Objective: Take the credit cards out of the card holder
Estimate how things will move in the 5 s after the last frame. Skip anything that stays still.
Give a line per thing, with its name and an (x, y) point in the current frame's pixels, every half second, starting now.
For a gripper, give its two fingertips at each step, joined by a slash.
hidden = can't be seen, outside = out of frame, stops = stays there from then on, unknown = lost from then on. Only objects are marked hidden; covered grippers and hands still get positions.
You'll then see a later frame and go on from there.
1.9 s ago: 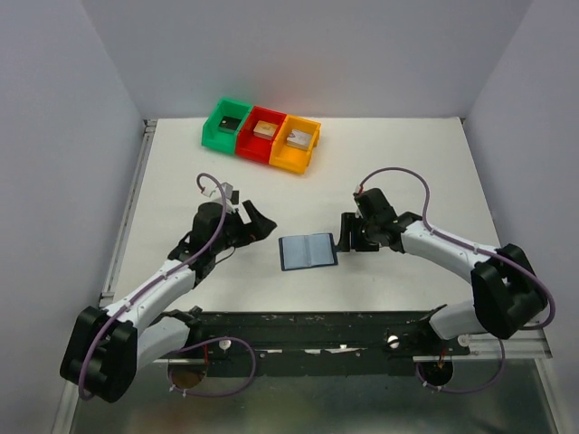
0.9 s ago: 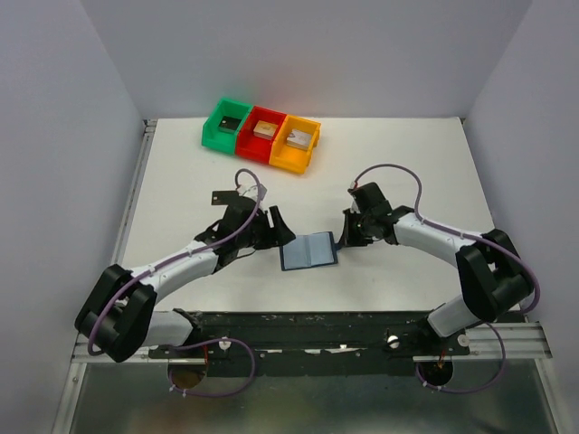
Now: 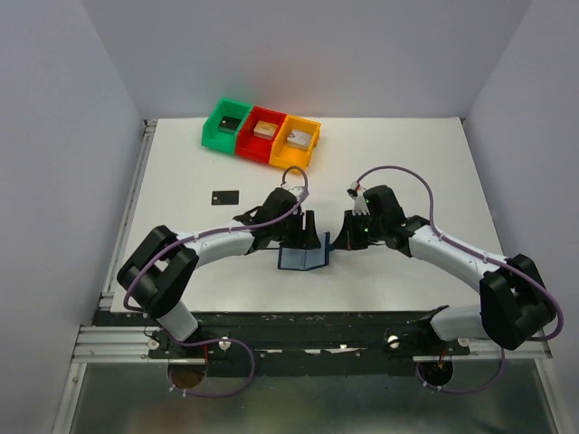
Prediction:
blue card holder: (304, 252) (303, 252) (303, 252) (304, 251) (305, 251) (310, 252) (317, 253) stops
robot's left gripper: (303, 244)/(321, 245) (305, 246)/(323, 248) (302, 245)/(318, 246) (297, 242)/(315, 243) (284, 242)/(302, 242) (274, 240)/(293, 240) (284, 236)/(297, 236) (298, 242)/(301, 242) (298, 245)/(300, 245) stops
robot's right gripper: (335, 245)/(335, 245) (333, 243)/(333, 243) (333, 243)/(333, 243) (333, 243)/(333, 243) (333, 242)/(333, 242) (336, 245)/(340, 244) (336, 231)/(342, 230) (314, 246)/(318, 246) (311, 247)/(317, 248) stops

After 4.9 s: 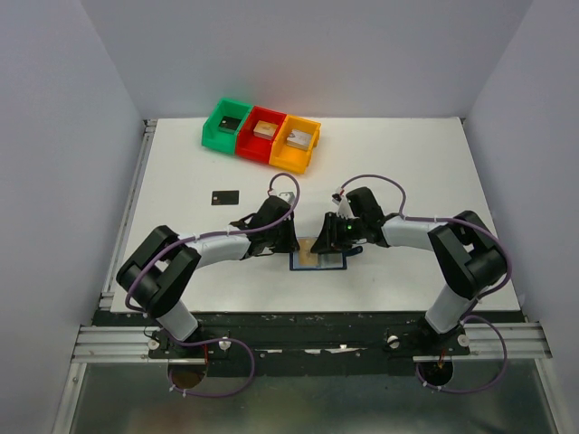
robot's right gripper: (312, 250)/(319, 251) (311, 251)/(317, 252) (310, 251)/(317, 252) (308, 251)/(314, 253) (308, 251)/(312, 253) (307, 250)/(312, 252) (307, 250)/(311, 252) (306, 249)/(311, 252) (305, 248)/(309, 251) (303, 245)/(307, 249) (299, 246)/(303, 249)

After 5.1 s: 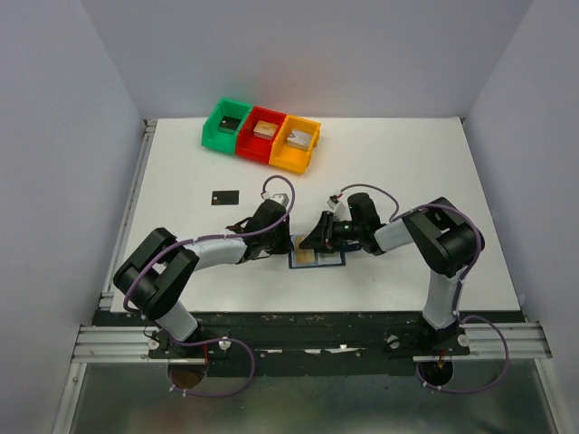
gold credit card: (305, 250) (307, 251) (310, 250) (313, 250) (315, 249) (318, 248) (322, 247) (334, 239) (321, 248) (315, 260) (314, 263)
robot's left gripper: (294, 248)/(294, 248) (294, 248)/(294, 248) (294, 248)/(294, 248) (294, 248)/(294, 248) (294, 248)/(294, 248) (294, 248)/(294, 248) (293, 249)/(293, 249) (286, 247)/(294, 247) (279, 214)/(300, 220) (294, 230)/(299, 244) (303, 248)/(303, 258)
robot's right gripper: (300, 247)/(304, 250) (304, 249)/(308, 251) (306, 248)/(310, 250) (309, 248)/(313, 250) (312, 247)/(315, 249) (317, 246)/(319, 247) (322, 246)/(322, 246) (333, 239)/(333, 239) (321, 247)/(321, 247) (314, 261)/(314, 261) (312, 265)/(312, 265)

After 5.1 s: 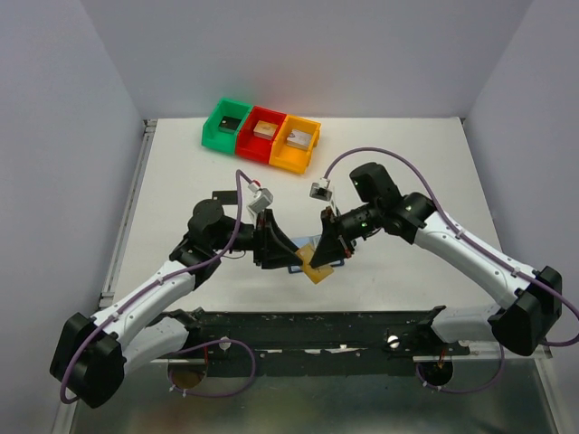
gold credit card: (314, 263) (314, 263) (281, 214) (268, 206) (261, 199) (265, 194) (264, 197) stops
robot's left gripper: (303, 251)/(304, 260) (305, 258)/(305, 258) (276, 215)/(276, 215) (258, 203)/(258, 203) (258, 195)/(258, 195) (258, 195)/(260, 193) (254, 200)/(259, 194) (247, 205)/(257, 196) (231, 204)/(245, 195) (229, 219)/(253, 205) (244, 240)/(269, 229)
robot's right gripper: (312, 264)/(312, 264) (311, 264)/(311, 263) (327, 232)/(340, 221) (331, 244)/(345, 237) (329, 243)/(343, 236) (328, 244)/(342, 237) (328, 244)/(342, 237) (327, 245)/(341, 238) (338, 235)/(355, 230) (343, 237)/(366, 238) (342, 246)/(357, 247)

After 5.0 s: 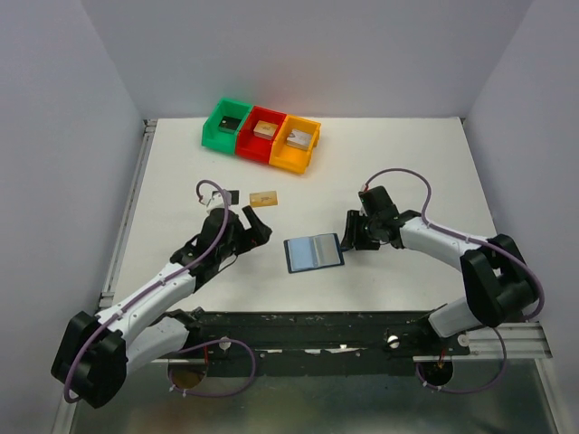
robot's left gripper: (245, 239)/(269, 229) (246, 243)/(265, 233) (295, 236)/(308, 236) (310, 246)/(322, 248) (313, 249)/(326, 251) (310, 250)/(326, 253) (310, 250)/(325, 253) (301, 243)/(318, 246) (292, 240)/(310, 243) (285, 237)/(303, 239) (291, 238)/(305, 239)
robot's right gripper: (342, 245)/(357, 247) (344, 246)/(344, 246) (339, 246)/(339, 246) (337, 246)/(337, 246) (336, 245)/(336, 245) (335, 244)/(335, 244) (335, 244)/(335, 244) (335, 244)/(335, 244) (335, 244)/(335, 244) (337, 242)/(337, 242) (341, 241)/(355, 240)

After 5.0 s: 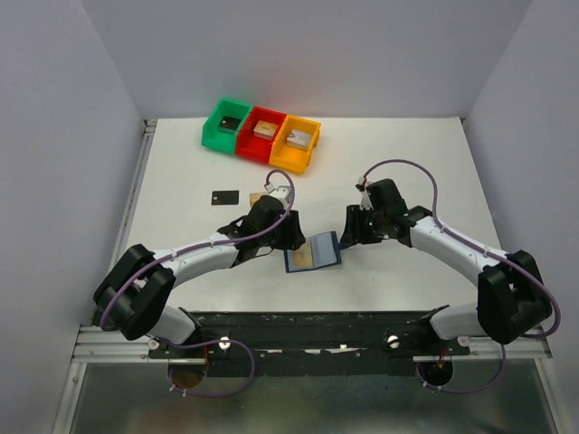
robot's left gripper: (291, 238)/(305, 239) (294, 244)/(299, 244) (293, 248)/(297, 248) (291, 249)/(295, 249) (289, 250)/(293, 250) stops
robot's right gripper: (341, 241)/(355, 240) (319, 239)/(321, 239) (310, 248)/(314, 248) (310, 254)/(315, 255) (310, 252)/(316, 252) (307, 248)/(313, 249) (308, 252)/(313, 252) (308, 252)/(315, 252) (307, 252)/(314, 253) stops

